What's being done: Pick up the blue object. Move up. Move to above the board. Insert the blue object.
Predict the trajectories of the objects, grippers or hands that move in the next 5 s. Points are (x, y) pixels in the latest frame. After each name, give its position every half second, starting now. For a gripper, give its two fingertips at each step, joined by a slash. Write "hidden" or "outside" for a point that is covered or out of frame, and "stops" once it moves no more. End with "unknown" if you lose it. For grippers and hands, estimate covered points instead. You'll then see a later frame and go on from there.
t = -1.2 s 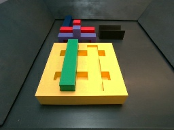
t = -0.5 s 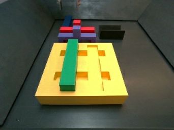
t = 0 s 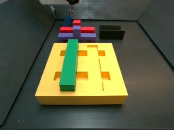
blue rectangular bar: (67, 25) (67, 25) (67, 25) (63, 25) (63, 25) (64, 24) (65, 18) (65, 13) hidden hidden hidden
robot gripper: (55, 18)/(71, 19) (56, 23)/(71, 23) (57, 25)/(72, 26) (60, 26)/(67, 26) (60, 26)/(68, 26) (61, 25)/(68, 25) (61, 18)/(69, 19) (61, 12)/(70, 14) outside outside outside

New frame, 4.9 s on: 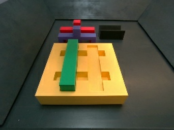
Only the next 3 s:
blue rectangular bar: hidden hidden (82, 1) (96, 19) (100, 42) (99, 56) (97, 61)
robot gripper: outside outside outside (85, 20)/(106, 20) (90, 42)/(107, 42) (90, 55)/(106, 56) (88, 61)/(104, 61)

